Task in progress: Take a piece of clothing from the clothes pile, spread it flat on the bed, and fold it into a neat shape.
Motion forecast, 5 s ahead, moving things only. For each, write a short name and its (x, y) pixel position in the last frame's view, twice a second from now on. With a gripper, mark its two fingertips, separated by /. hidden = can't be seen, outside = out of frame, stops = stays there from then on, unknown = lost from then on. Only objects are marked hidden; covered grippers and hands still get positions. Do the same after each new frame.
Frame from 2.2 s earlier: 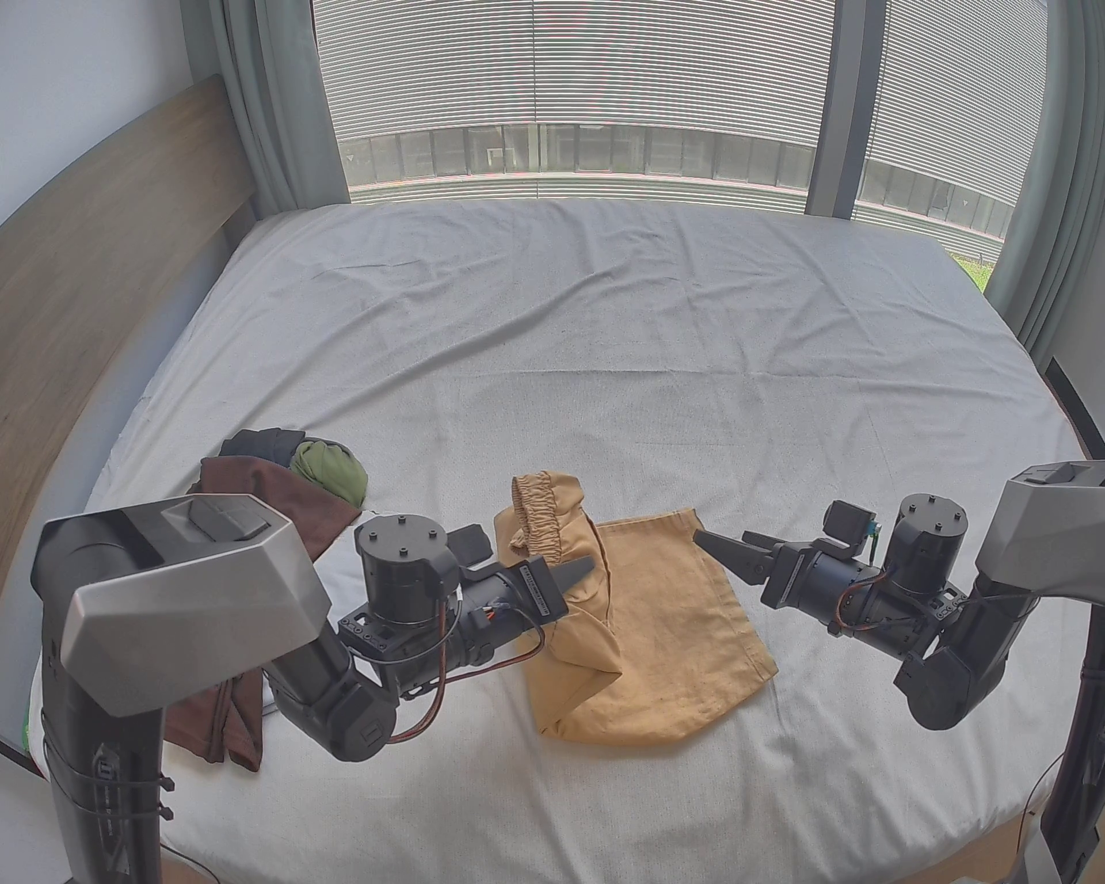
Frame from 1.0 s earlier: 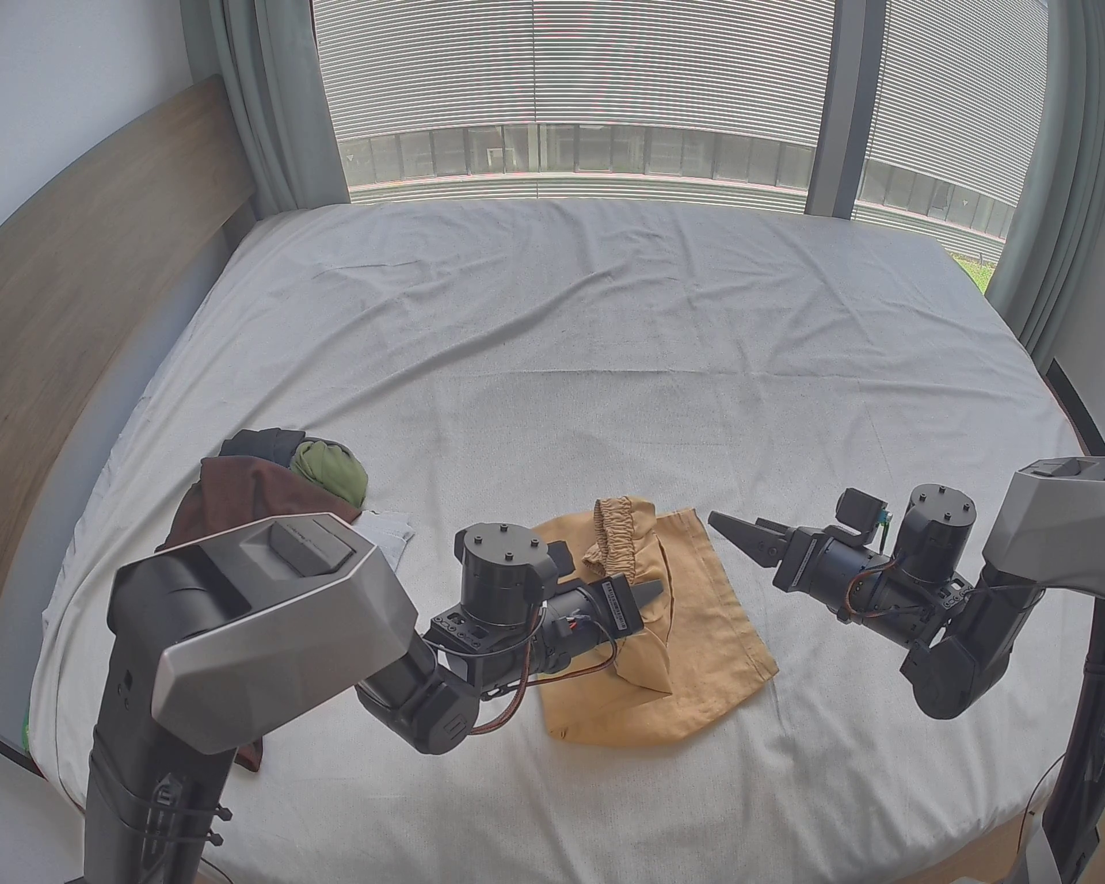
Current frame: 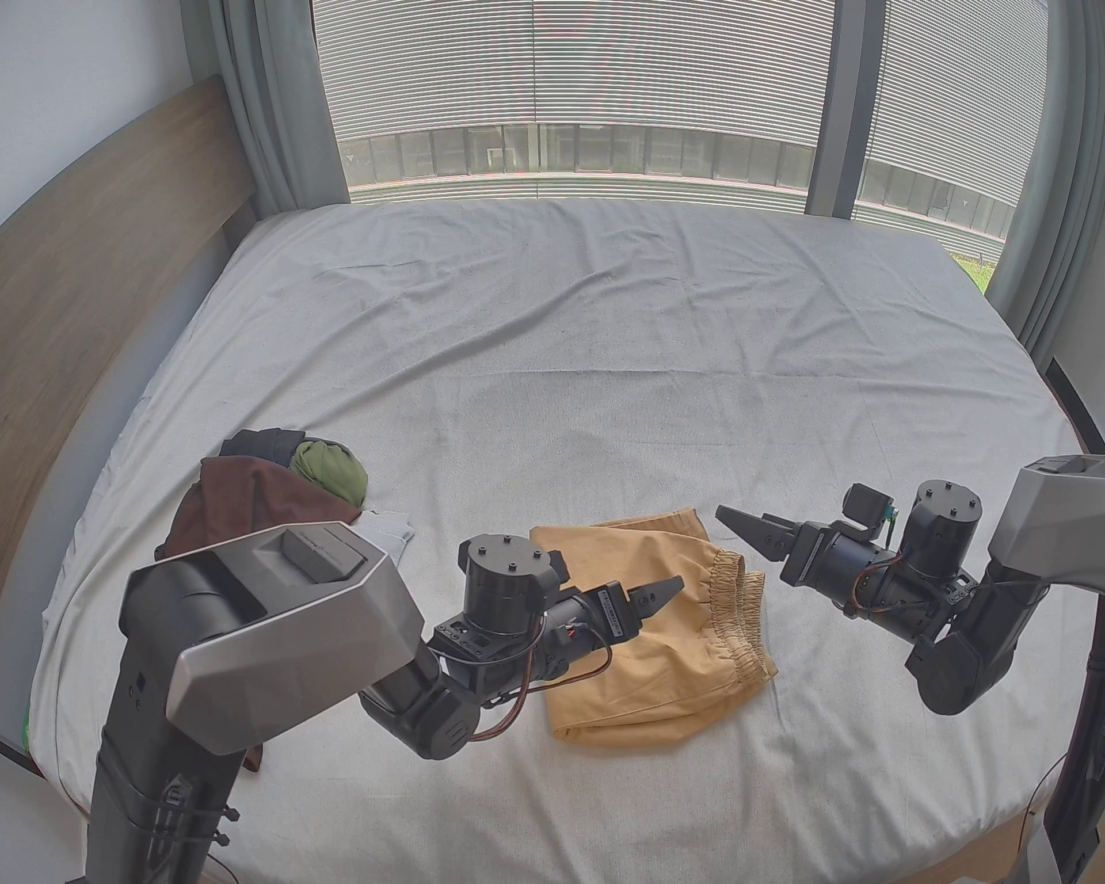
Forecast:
robot's left gripper: (613, 600)/(679, 579) (551, 605)/(617, 587) (472, 580)/(532, 558) (393, 565)/(444, 545) (367, 570)/(426, 565) (370, 585)/(429, 581) (372, 591)/(431, 587) (370, 594)/(430, 591) (372, 598)/(432, 596) (369, 601)/(430, 599) (350, 593)/(416, 607)
robot's right gripper: (723, 505)/(767, 512) (708, 528)/(753, 532) (682, 570)/(731, 567) (672, 606)/(723, 595) (693, 639)/(746, 629) (717, 644)/(770, 638) (714, 661)/(767, 655) (690, 676)/(744, 667) (686, 669)/(740, 661) (706, 662)/(714, 661) (689, 640)/(697, 638)

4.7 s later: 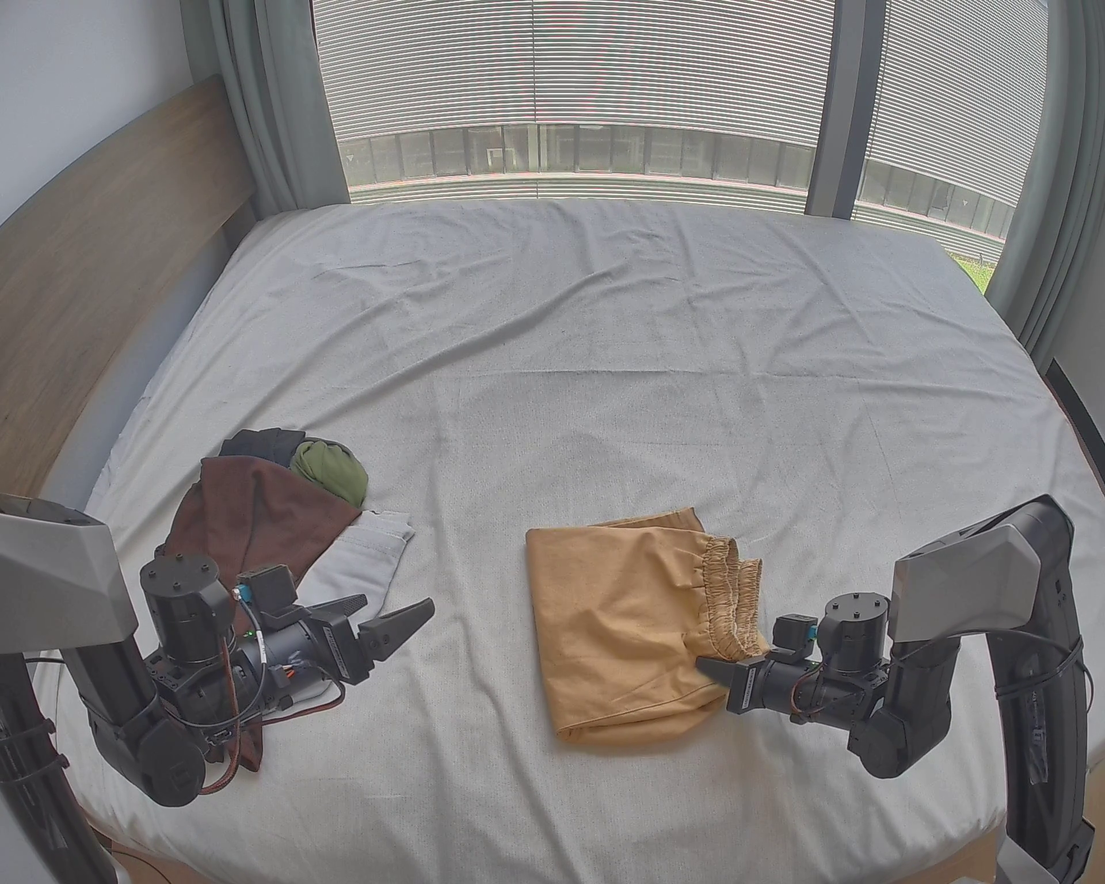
tan shorts: (639, 625) (632, 603) (624, 580) (610, 545) (593, 487) (581, 450) (569, 412) (571, 426) (582, 473) (592, 513) (596, 521)
robot's left gripper: (365, 597)/(429, 604) (345, 591)/(411, 605) (335, 587)/(400, 599) stops
robot's right gripper: (700, 656)/(708, 654) (681, 615)/(688, 613) (669, 563)/(676, 561) (647, 508)/(654, 507) (632, 416)/(640, 417) (623, 370)/(631, 372) (604, 344)/(611, 346) (594, 422)/(601, 423) (634, 501)/(641, 502) (631, 527)/(655, 529) (622, 591)/(677, 589)

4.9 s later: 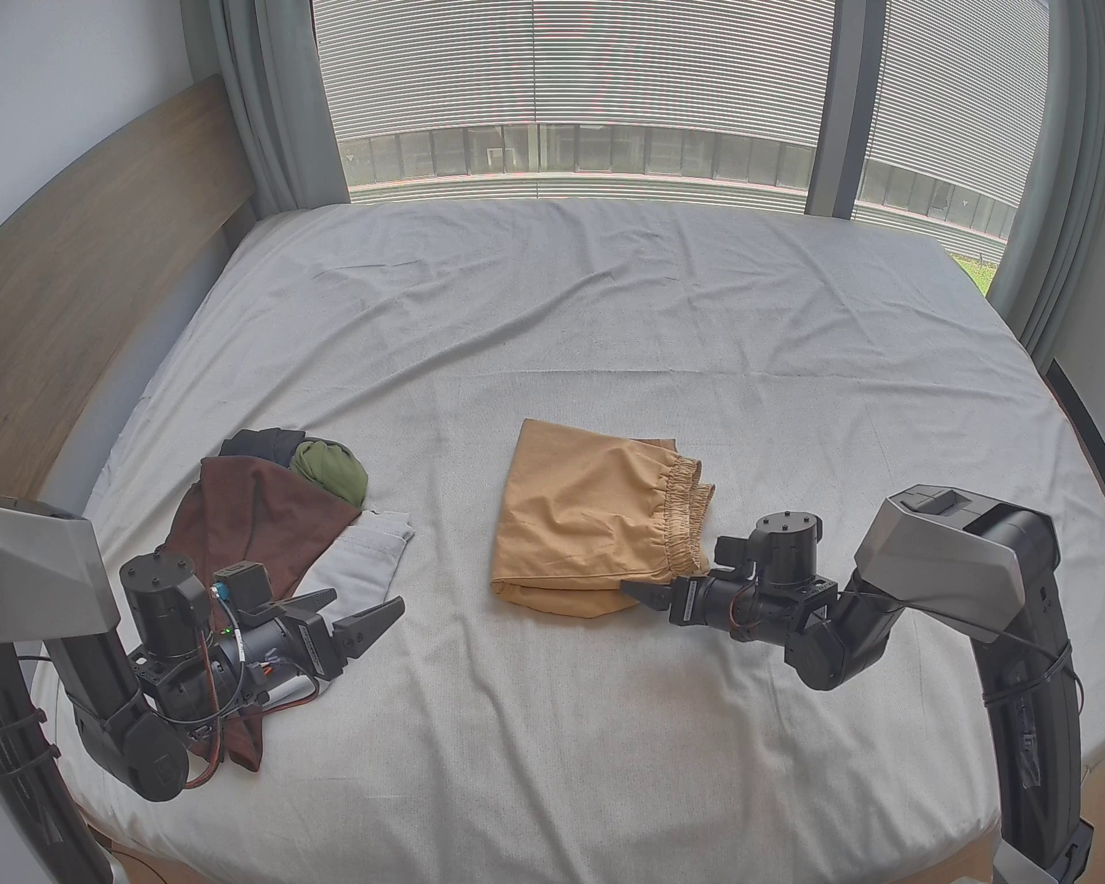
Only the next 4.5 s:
robot's left gripper: (335, 591)/(399, 602) (334, 586)/(398, 597) (334, 585)/(398, 596) (333, 585)/(398, 596) (329, 572)/(393, 580) (276, 525)/(339, 536) (188, 532)/(241, 560) (128, 689)/(177, 757) (69, 722)/(131, 795) (44, 737)/(120, 776)
robot's right gripper: (624, 576)/(678, 576) (571, 606)/(632, 599) (591, 475)/(644, 489) (628, 521)/(677, 533) (641, 511)/(689, 524) (743, 386)/(795, 401) (1009, 401)/(1027, 399) (1080, 672)/(1096, 610) (1067, 710)/outside (1049, 730)/outside

